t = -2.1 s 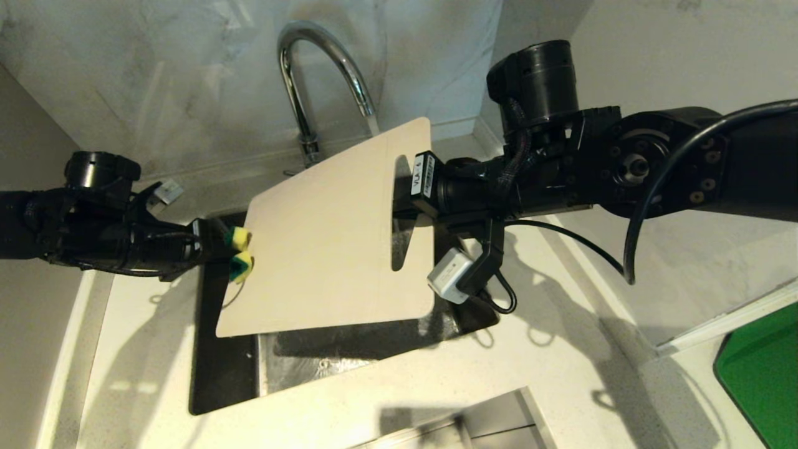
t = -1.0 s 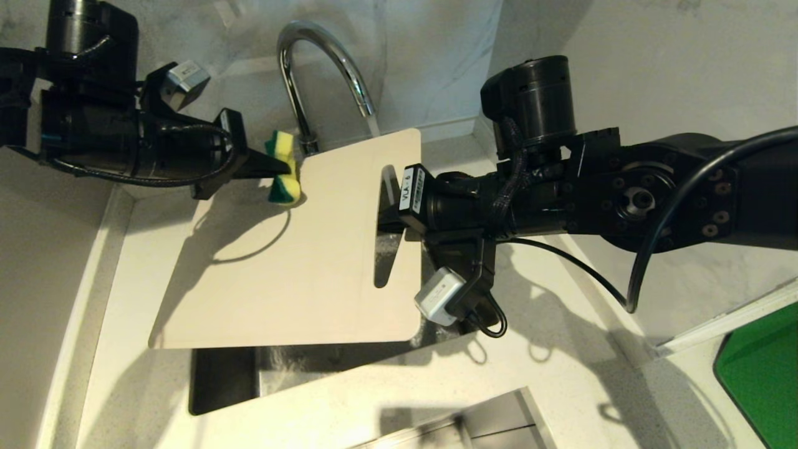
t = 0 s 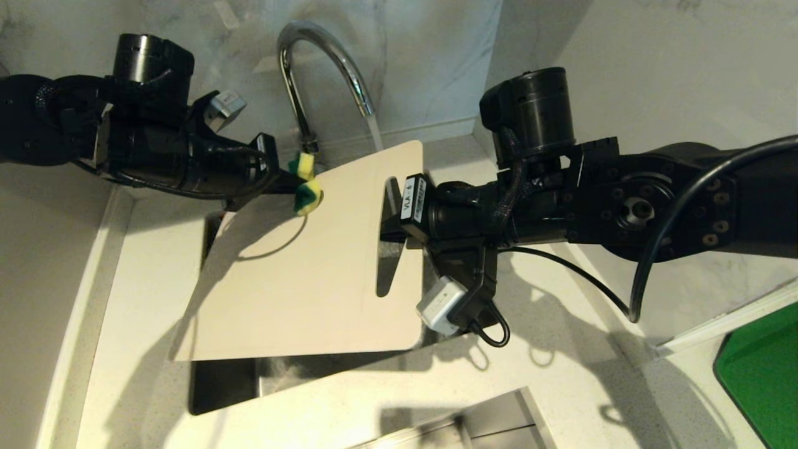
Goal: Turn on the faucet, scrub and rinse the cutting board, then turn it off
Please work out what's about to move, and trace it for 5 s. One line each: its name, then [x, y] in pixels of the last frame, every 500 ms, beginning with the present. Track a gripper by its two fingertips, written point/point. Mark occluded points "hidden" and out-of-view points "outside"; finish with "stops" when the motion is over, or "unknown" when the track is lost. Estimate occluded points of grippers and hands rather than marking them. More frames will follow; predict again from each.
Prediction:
beige cutting board: [309, 261] [312, 258] [310, 256] [306, 257] [302, 260] [310, 267] [319, 272] [319, 267] [321, 264] [322, 263] [329, 262]
yellow and green sponge: [305, 183] [265, 205] [225, 218] [213, 217] [246, 208] [281, 209] [291, 222] [285, 251] [257, 266] [223, 276] [221, 259]
robot's left gripper: [304, 195]/[305, 195] [264, 213]/[265, 212] [218, 230]/[219, 230] [205, 226]/[205, 226] [245, 205]/[246, 204] [281, 233]/[281, 232] [297, 227]/[298, 227] [288, 262]/[288, 261] [257, 277]/[258, 277] [222, 285]/[223, 285] [221, 266]/[221, 265]
robot's right gripper: [377, 233]/[373, 230] [379, 229]/[375, 226] [380, 230]/[376, 227] [382, 235]/[378, 232] [382, 236]/[378, 233] [388, 250]/[383, 247] [394, 245]/[389, 242] [393, 239]/[388, 237] [393, 238]/[388, 236] [395, 238]/[390, 235] [403, 239]/[399, 236]

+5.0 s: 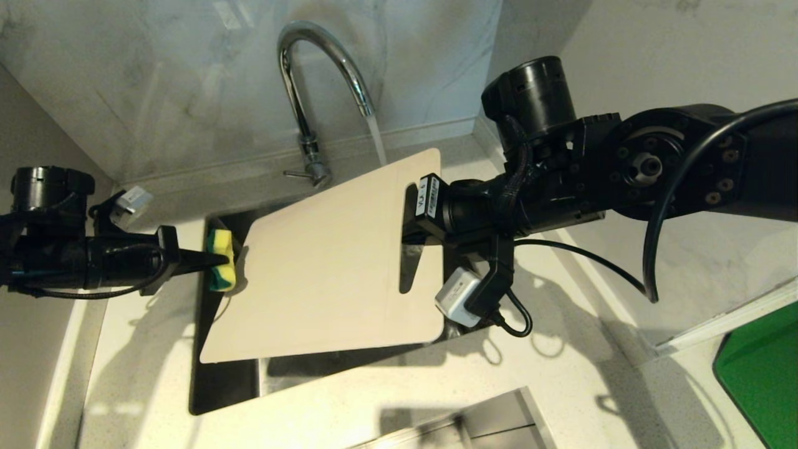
beige cutting board: [329, 262] [337, 276] [345, 278] [358, 263] [370, 254] [373, 245] [372, 235] [370, 234] [365, 238] [356, 244] [325, 266]
yellow and green sponge: [221, 259] [215, 238] [216, 234] [214, 233] [214, 233] [214, 233] [215, 233] [216, 233] [216, 233] [216, 233] [237, 220]
robot's left gripper: [221, 266]/[221, 265] [214, 246]/[215, 245] [217, 243]/[217, 242] [215, 241]/[216, 240] [215, 241]/[216, 240] [215, 240]/[216, 240] [215, 240]/[216, 240] [215, 240]/[216, 240] [215, 240]/[216, 239] [216, 241]/[216, 240] [239, 228]/[240, 227]
robot's right gripper: [403, 239]/[399, 236] [407, 254]/[403, 251] [413, 255]/[408, 253] [418, 239]/[414, 237] [427, 234]/[423, 232] [432, 225]/[428, 223] [430, 216]/[426, 214] [427, 218]/[423, 216] [430, 216]/[427, 215] [416, 220]/[412, 218] [387, 241]/[383, 238]

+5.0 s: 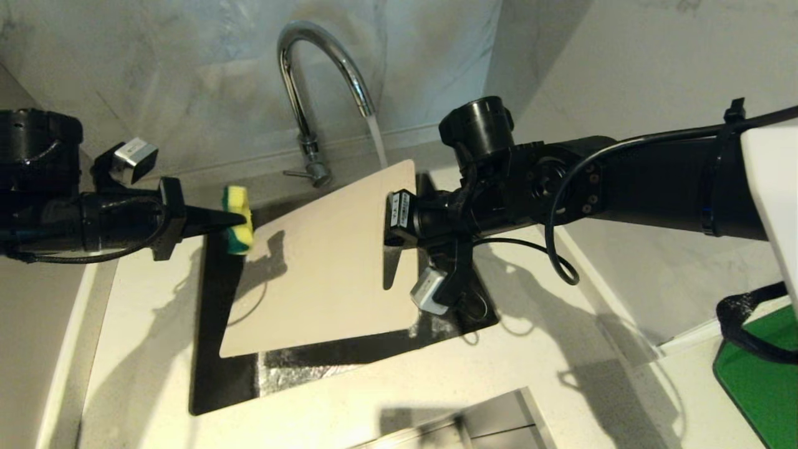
beige cutting board: [325, 266] [323, 266] [326, 263] [330, 261] [330, 258] [327, 256] [325, 254] [330, 254] stops
yellow and green sponge: [237, 220] [297, 207] [285, 226] [268, 247] [272, 247] [292, 229] [313, 211] [316, 220] [303, 241] [259, 272] [251, 272]
robot's left gripper: [239, 228]/[240, 227] [299, 214]/[299, 213] [311, 231]/[312, 231] [279, 251]/[279, 251] [237, 270]/[238, 270] [246, 257]/[247, 257] [305, 219]/[306, 218] [344, 213]/[345, 213] [303, 251]/[304, 251] [250, 283]/[251, 283] [249, 282]/[250, 282]
robot's right gripper: [387, 241]/[383, 238] [390, 241]/[386, 239] [393, 238]/[388, 236] [393, 237]/[388, 235] [391, 233]/[387, 230] [392, 231]/[388, 229] [393, 231]/[389, 229] [395, 230]/[391, 227] stops

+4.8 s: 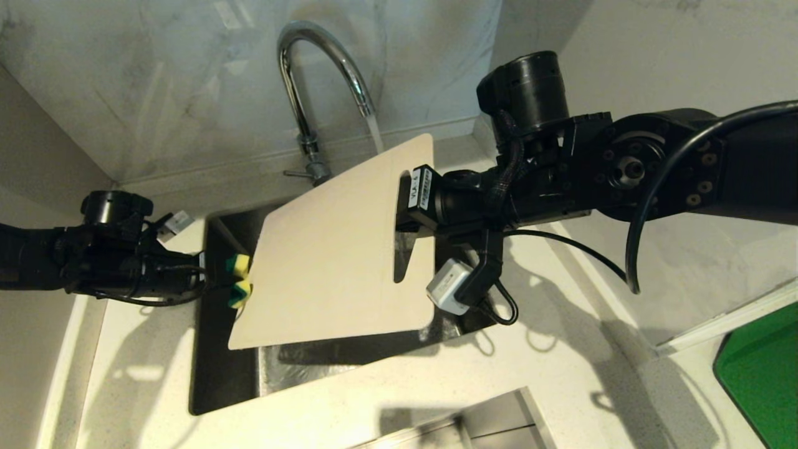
beige cutting board: [333, 249] [331, 249] [335, 245] [338, 242] [333, 243] [329, 247] [331, 261] [350, 275] [389, 273] [429, 264] [471, 278]
yellow and green sponge: [239, 281] [269, 260] [297, 257] [302, 265] [247, 283] [204, 282] [188, 230] [180, 214] [178, 210] [184, 214] [192, 218]
robot's left gripper: [239, 287]/[239, 287] [270, 266]/[271, 266] [329, 254]/[329, 254] [301, 275]/[302, 275] [249, 297]/[250, 296] [203, 297]/[204, 297] [189, 238]/[189, 238] [181, 220]/[181, 219] [180, 220]/[181, 219] [187, 223]/[187, 223] [194, 228]/[195, 227]
robot's right gripper: [395, 225]/[391, 223] [396, 225]/[392, 223] [396, 222]/[392, 219] [399, 217]/[394, 214] [399, 216]/[395, 213] [400, 223]/[396, 220] [407, 240]/[403, 237] [425, 253]/[421, 250] [489, 263]/[485, 259] [517, 254]/[514, 249] [558, 273]/[555, 268]

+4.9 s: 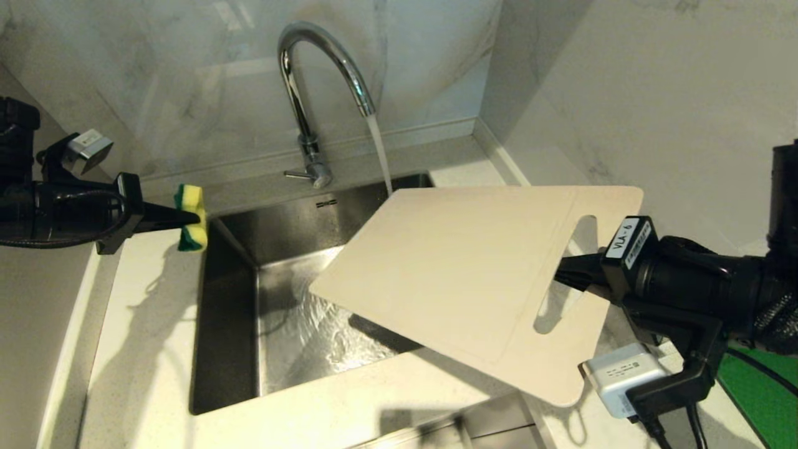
beige cutting board: [468, 277] [497, 289] [557, 302] [577, 269] [578, 262] [577, 273] [572, 301] [557, 334] [537, 352] [522, 354] [515, 354]
yellow and green sponge: [191, 217] [200, 222] [207, 224] [209, 223] [211, 221] [214, 220] [219, 218] [222, 217] [223, 218] [227, 220] [232, 222]
robot's left gripper: [193, 227]/[193, 226] [201, 230]/[201, 230] [207, 233]/[207, 232] [209, 231]/[209, 230] [211, 229]/[212, 228] [214, 227]/[214, 227] [219, 224]/[219, 224] [221, 225]/[222, 224] [223, 225]/[223, 224] [225, 228]/[226, 227] [232, 234]/[232, 233]
robot's right gripper: [553, 271]/[550, 266] [581, 288]/[578, 282] [631, 307]/[628, 301] [648, 286]/[646, 279] [642, 277]/[639, 270] [641, 302]/[638, 295] [639, 331]/[636, 323] [619, 408]/[616, 396] [582, 447]/[578, 432] outside outside

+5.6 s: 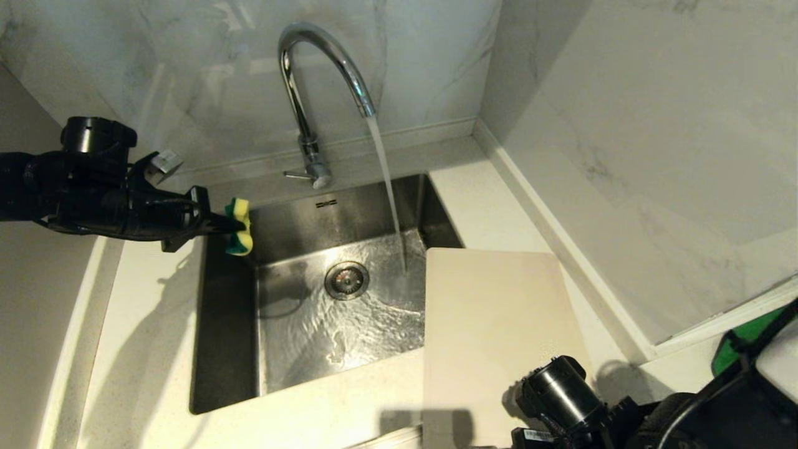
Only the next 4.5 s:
yellow and green sponge: [238, 226] [241, 225] [243, 225] [246, 224] [244, 222] [244, 218] [246, 217] [236, 213] [226, 210] [218, 207]
robot's left gripper: [238, 233]/[238, 232] [240, 231]/[240, 231] [242, 231]/[242, 230] [245, 230]/[246, 230] [245, 228]/[245, 227] [245, 224]/[245, 224] [247, 223]/[247, 223] [240, 220]/[240, 220] [226, 218]/[227, 217] [218, 214]/[219, 214]
robot's right gripper: outside outside outside outside outside outside outside outside/[518, 438] outside/[519, 378] [511, 358]/[549, 300]

